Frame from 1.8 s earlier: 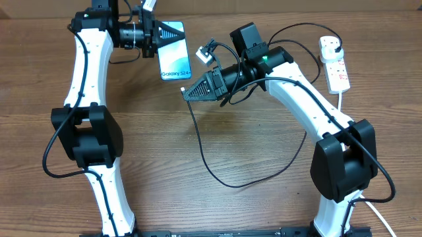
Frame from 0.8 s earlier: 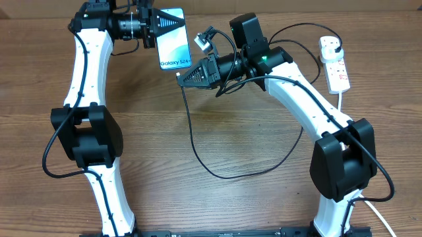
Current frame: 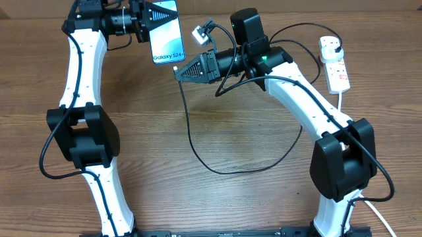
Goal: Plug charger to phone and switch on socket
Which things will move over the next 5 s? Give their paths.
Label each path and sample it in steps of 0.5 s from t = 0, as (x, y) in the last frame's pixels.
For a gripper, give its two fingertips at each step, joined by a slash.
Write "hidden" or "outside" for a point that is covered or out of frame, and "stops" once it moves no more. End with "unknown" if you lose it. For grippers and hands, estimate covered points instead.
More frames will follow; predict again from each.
black charger cable plug: (177, 73) (177, 74) (172, 78) (177, 68) (177, 65) stops
robot's left gripper: (175, 17)/(175, 16) (175, 16)/(175, 16) (178, 16)/(178, 16) (178, 14)/(178, 14) (179, 12)/(179, 12) stops
robot's right gripper: (179, 77)/(179, 77) (178, 78)/(178, 78) (173, 82)/(173, 82) (178, 71)/(178, 71) (178, 69)/(178, 69) (178, 68)/(178, 68) stops

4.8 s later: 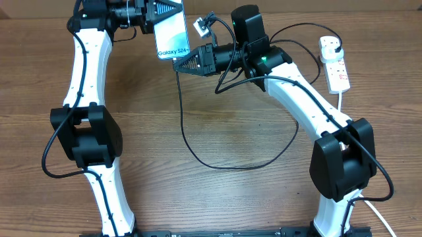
Galaxy S24+ phone: (171, 26) (170, 26) (174, 26) (179, 31) (177, 46) (176, 73) (175, 100) (173, 101) (174, 102) stops
black charger cable plug: (175, 64) (175, 63) (179, 65) (182, 70) (178, 82) (176, 105) (173, 128) (172, 128) (173, 130) stops
robot's left gripper: (181, 10)/(181, 10) (181, 10)/(181, 10) (182, 9)/(182, 9) (190, 13)/(190, 13) (190, 35)/(190, 35) (184, 74)/(184, 74) (182, 91)/(182, 91) (181, 91)/(181, 91) (181, 95)/(181, 95) (180, 95)/(183, 94) (178, 96)/(184, 94)
robot's right gripper: (177, 66)/(177, 66) (177, 65)/(177, 65) (176, 65)/(178, 65) (183, 56)/(188, 57) (212, 49)/(218, 52) (214, 67)/(226, 70) (216, 70)/(229, 72) stops

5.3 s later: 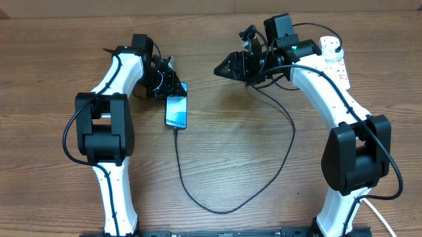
robot's left gripper: (177, 97)/(184, 95) (172, 98)/(182, 95) (166, 99)/(177, 96) (159, 92)/(170, 90) (128, 41)/(153, 37) (115, 20)/(154, 15) stops
robot's right gripper: (217, 73)/(230, 75) (217, 73)/(230, 75) (217, 73)/(231, 75) (217, 75)/(233, 77) (249, 74)/(274, 75) (279, 99)/(316, 95) (285, 117)/(323, 114) (305, 57)/(348, 56) (312, 106)/(352, 101) (306, 122)/(343, 115) (333, 107)/(374, 109)

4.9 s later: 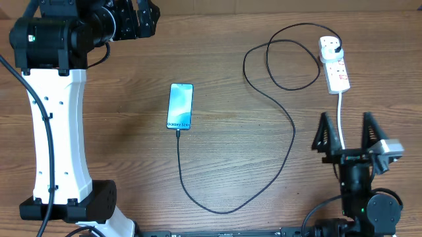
robot's right gripper: (325, 113)/(365, 112) (343, 93)/(382, 100) (347, 97)/(383, 109) (357, 80)/(391, 95) (364, 53)/(395, 66) (365, 45)/(393, 57) (369, 43)/(393, 56) (354, 55)/(374, 69) (353, 51)/(374, 65) (352, 60)/(372, 74) (346, 61)/(367, 72)

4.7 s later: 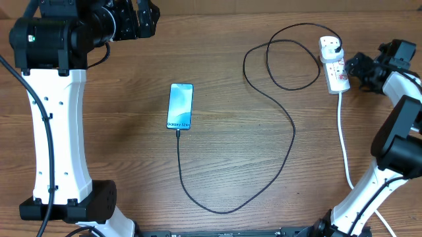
robot's right gripper: (350, 62)/(370, 75) (346, 60)/(367, 72) (345, 61)/(366, 73) (345, 61)/(366, 73) (343, 61)/(364, 72) (342, 62)/(363, 74) (339, 64)/(363, 78) (359, 21)/(390, 36) (338, 49)/(375, 61) (336, 71)/(374, 82) (345, 113)/(394, 112)

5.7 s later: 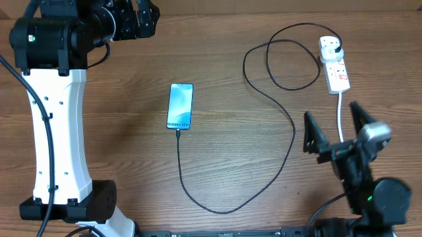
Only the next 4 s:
robot's left gripper: (114, 20)/(153, 14) (114, 20)/(153, 14) (114, 20)/(153, 14) (114, 20)/(153, 14) (114, 20)/(153, 14) (116, 27)/(154, 21) (90, 110)/(130, 101) (103, 111)/(142, 115) (114, 131)/(151, 137)
robot's right gripper: (307, 113)/(349, 102) (295, 132)/(331, 123) (290, 137)/(324, 129) stops

